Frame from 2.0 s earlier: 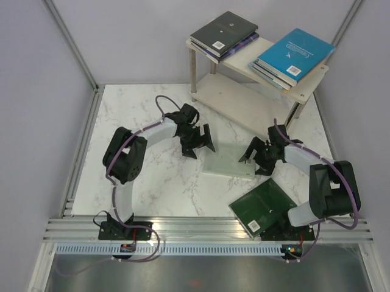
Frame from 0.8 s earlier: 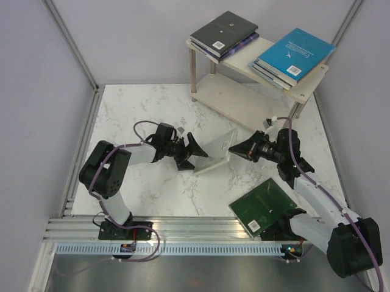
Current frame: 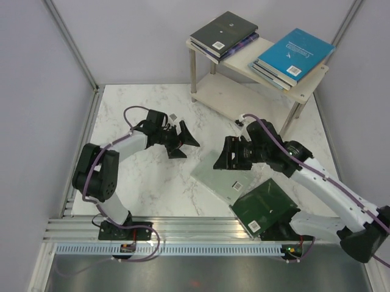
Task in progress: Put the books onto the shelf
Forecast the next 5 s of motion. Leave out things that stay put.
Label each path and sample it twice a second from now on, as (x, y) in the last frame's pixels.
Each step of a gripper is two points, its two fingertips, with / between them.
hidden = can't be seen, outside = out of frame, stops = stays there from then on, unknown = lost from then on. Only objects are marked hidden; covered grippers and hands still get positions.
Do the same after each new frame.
pale green book: (222, 177) (222, 177) (222, 177) (221, 179) (218, 183) (216, 180) (215, 180) (213, 179) (215, 170) (215, 120) (208, 76)
robot's left gripper: (187, 156)/(199, 146) (183, 175)/(198, 165) (190, 191)/(203, 181) (199, 188)/(211, 176) (201, 188)/(212, 175) (201, 186)/(212, 174) (199, 184)/(210, 172) (198, 183)/(209, 171) (189, 171)/(199, 158) (165, 148)/(173, 134) (163, 149)/(172, 136)
robot's right gripper: (214, 167)/(226, 167) (227, 150)/(240, 151) (232, 163)/(244, 165) (224, 168)/(233, 171) (227, 175)/(233, 179) (224, 174)/(226, 176) (222, 177)/(224, 179) (221, 177)/(223, 179) (220, 170)/(222, 172) (225, 120)/(228, 122) (213, 36)/(215, 40)

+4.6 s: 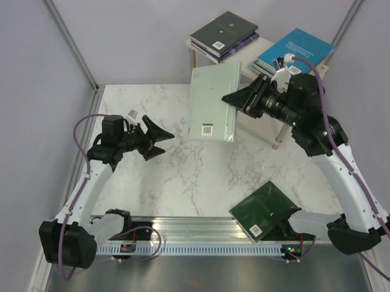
pale green book: (214, 102) (205, 66) (196, 39) (179, 57) (178, 72) (188, 84) (186, 102) (193, 94) (191, 83) (182, 70) (171, 71)
robot's left gripper: (165, 150)/(173, 136) (163, 149)/(171, 136) (161, 105)/(165, 90) (164, 83)/(161, 66) (168, 76)/(168, 73) (182, 85)/(182, 82) (182, 91)/(183, 81) (144, 84)/(147, 67) (148, 95)/(150, 77) (152, 98)/(153, 79) (153, 90)/(152, 72)
robot's right gripper: (224, 96)/(227, 99) (215, 22)/(216, 26) (211, 23)/(212, 27) (197, 41)/(198, 45) (185, 57)/(185, 61) (204, 80)/(204, 83) (198, 103)/(199, 107) (207, 105)/(209, 108) (197, 79)/(199, 83) (188, 71)/(189, 75) (177, 73)/(177, 77)

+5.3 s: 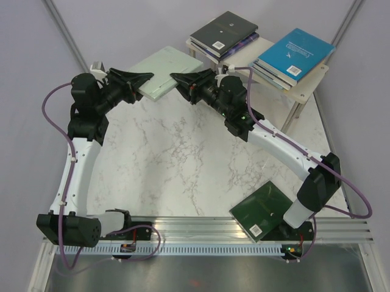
pale green book: (163, 73) (171, 50) (178, 27) (204, 28) (218, 36) (214, 37) (212, 38) (211, 37) stops
robot's left gripper: (153, 79)/(152, 74) (155, 74)/(154, 69) (160, 37)/(160, 32) (198, 33)/(198, 29) (209, 41)/(210, 33) (204, 43)/(205, 29) (201, 47)/(203, 34) (200, 46)/(200, 42) (204, 36)/(204, 32) (205, 41)/(205, 26) (199, 44)/(199, 40)
robot's right gripper: (172, 75)/(172, 79) (178, 67)/(178, 79) (235, 54)/(233, 69) (266, 97)/(271, 107) (271, 105)/(278, 116) (269, 106)/(278, 117) (267, 108)/(275, 120) (266, 110)/(275, 121) (265, 111)/(274, 122) stops

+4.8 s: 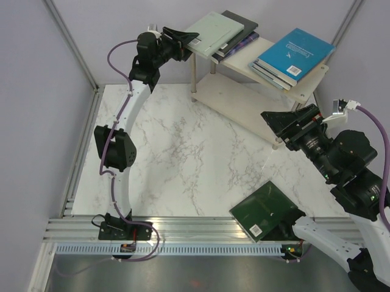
pale green book: (211, 35) (213, 34) (218, 33) stops
dark green book: (264, 211) (264, 211) (264, 211) (264, 211) (264, 211) (264, 211) (264, 211) (263, 211) (262, 210) (241, 188) (219, 165)
robot's left gripper: (198, 44)/(198, 34) (199, 44)/(199, 39) (209, 42)/(209, 30) (202, 49)/(201, 31) (189, 65)/(188, 46) (198, 139)/(208, 129) (203, 209)/(217, 207) (218, 224)/(234, 219) (251, 229)/(265, 218) (257, 222)/(259, 220) (208, 192)/(209, 190)
robot's right gripper: (263, 112)/(273, 123) (262, 113)/(272, 124) (259, 114)/(270, 125) (258, 114)/(269, 125) (250, 121)/(264, 132) (260, 152)/(280, 165) (271, 172)/(290, 185) (268, 175)/(285, 188) (259, 179)/(274, 194) (256, 179)/(270, 193) (254, 153)/(265, 171)

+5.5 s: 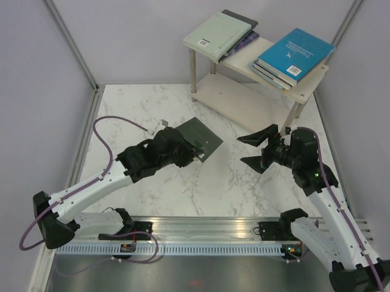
dark green book: (195, 141) (201, 135) (207, 130) (213, 125) (210, 106) (207, 86) (269, 34) (299, 36) (300, 45) (299, 52) (300, 53)
robot's left gripper: (200, 153)/(202, 151) (209, 142)/(211, 140) (216, 141)/(217, 138) (214, 142)/(217, 134) (192, 167)/(203, 150) (163, 169)/(178, 155) (164, 165)/(181, 152) (161, 167)/(177, 154) (157, 170)/(173, 157) (155, 172)/(170, 160) (156, 172)/(171, 160)
robot's right gripper: (239, 139)/(241, 157) (227, 134)/(227, 151) (225, 132)/(224, 138) (225, 123)/(224, 127) (225, 126)/(226, 129) (223, 88)/(223, 91) (281, 29)/(281, 32) (316, 34)/(315, 38) (315, 45)/(314, 48) (316, 39)/(315, 60) (318, 57)/(319, 78)

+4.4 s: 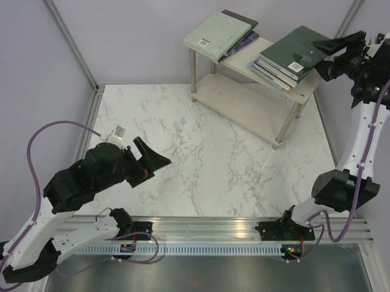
robot's left gripper: (155, 172)/(170, 160) (155, 173)/(171, 160) (158, 171)/(176, 159) (167, 150)/(189, 143) (152, 158)/(172, 151) (129, 155)/(148, 148) (119, 146)/(138, 141) (130, 143)/(149, 142) (130, 139)/(149, 139) stops
robot's right gripper: (314, 44)/(313, 61) (318, 52)/(319, 73) (321, 66)/(323, 89) (279, 98)/(287, 113) (236, 149)/(251, 153) (211, 180)/(228, 169) (208, 173)/(226, 163) (199, 170)/(217, 159) (217, 153)/(236, 146) (210, 158)/(229, 151) (206, 155)/(225, 145)

